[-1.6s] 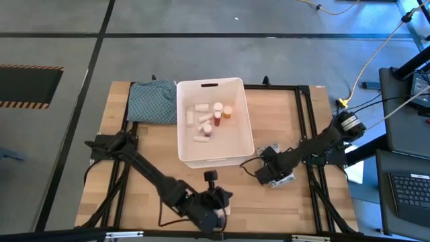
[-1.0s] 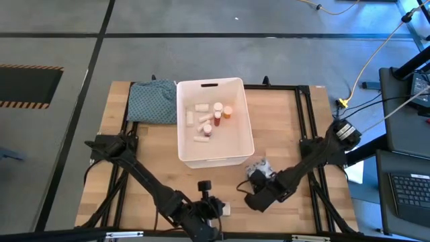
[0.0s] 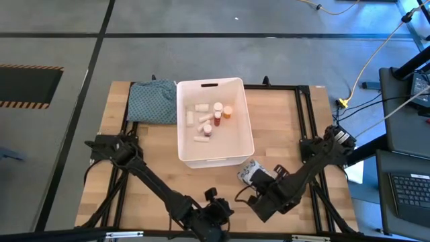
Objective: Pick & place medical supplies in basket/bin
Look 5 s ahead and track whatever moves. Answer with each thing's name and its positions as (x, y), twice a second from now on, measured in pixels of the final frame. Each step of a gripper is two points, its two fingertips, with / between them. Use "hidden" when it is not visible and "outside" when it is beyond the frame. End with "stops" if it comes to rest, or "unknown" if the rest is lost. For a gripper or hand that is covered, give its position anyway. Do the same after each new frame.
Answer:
robot's left gripper: (233, 212)/(233, 212) (238, 211)/(238, 211) (243, 205)/(243, 205) (243, 206)/(243, 206) (247, 198)/(247, 198) (253, 197)/(253, 197) (253, 194)/(253, 194) (255, 188)/(255, 188) (255, 189)/(255, 189) (254, 194)/(255, 197) (249, 183)/(250, 188)
robot's right gripper: (262, 186)/(262, 185) (270, 186)/(274, 181) (273, 183)/(280, 173) (276, 179)/(284, 168) (276, 176)/(285, 165) (272, 184)/(278, 175) (269, 187)/(273, 179) (269, 186)/(272, 181) (270, 187)/(271, 184) (269, 188)/(269, 186) (272, 193)/(273, 189)

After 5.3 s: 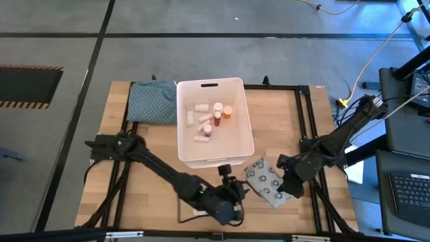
folded grey patterned cloth: (269, 183) (267, 147) (232, 122) (233, 126) (233, 130) (233, 135) stops
robot's left gripper: (247, 182)/(249, 188) (225, 177)/(227, 185) (190, 142)/(192, 149) (163, 105)/(167, 110) (162, 93)/(165, 99) stops
robot's right gripper: (278, 191)/(278, 187) (279, 162)/(279, 156) (247, 133)/(247, 126) (231, 115)/(235, 111) (231, 130)/(236, 128) (232, 134)/(237, 133) (232, 140)/(238, 138) (231, 141)/(237, 139) (231, 141)/(237, 139) (231, 141)/(237, 138) (225, 140)/(235, 136)

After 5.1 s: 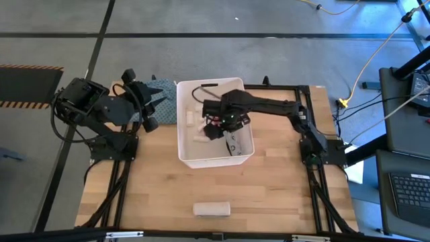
large white bandage roll: (212, 209) (212, 209) (212, 209) (212, 209) hidden (212, 209) (216, 203) (215, 179) (211, 144) (206, 109) (204, 103)
robot's left gripper: (164, 91)/(167, 97) (165, 97)/(168, 103) (196, 156)/(194, 166) (221, 195)/(218, 207) (217, 206)/(217, 216) (215, 206)/(214, 215) (216, 208)/(216, 212) (219, 159)/(220, 160) (216, 124)/(216, 125) (211, 108)/(211, 109) (207, 104)/(207, 105)
robot's right gripper: (221, 138)/(231, 134) (229, 118)/(238, 111) (250, 150)/(257, 139) (268, 166)/(270, 154) (270, 166)/(272, 155) (271, 167)/(273, 156) (271, 167)/(273, 155) (271, 167)/(273, 155) (270, 164)/(272, 153) (263, 131)/(271, 124) (260, 104)/(268, 97)

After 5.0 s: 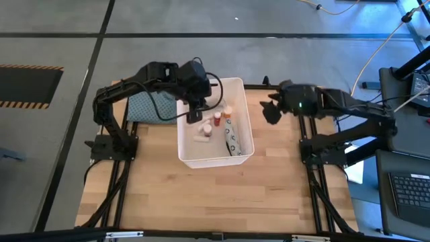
large white bandage roll: (204, 103) (212, 126) (210, 126) (206, 134) (200, 140) (198, 147) stops
robot's left gripper: (207, 104)/(207, 105) (214, 122)/(214, 123) (212, 122)/(211, 123) (204, 127)/(203, 128) (198, 132)/(197, 132) (202, 133)/(198, 133) (205, 119)/(200, 120) (207, 89)/(207, 93) (183, 85)/(184, 88) (164, 97)/(164, 99) (154, 102)/(155, 102)
robot's right gripper: (260, 104)/(268, 97) (264, 79)/(272, 73) (265, 75)/(273, 69) (267, 80)/(274, 73) (267, 81)/(275, 75) (267, 81)/(275, 75) (267, 81)/(275, 75) (259, 89)/(264, 82) (280, 109)/(282, 101) (284, 110)/(285, 101) (278, 119)/(277, 110)

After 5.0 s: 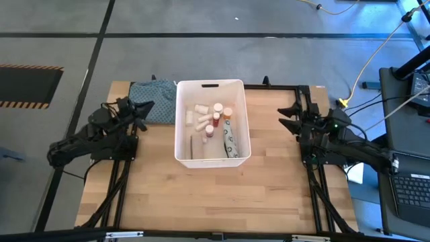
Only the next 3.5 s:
robot's left gripper: (154, 102)/(155, 102) (163, 108)/(164, 108) stops
robot's right gripper: (278, 119)/(277, 110) (281, 122)/(279, 113) (275, 122)/(275, 113) (270, 126)/(271, 118) stops

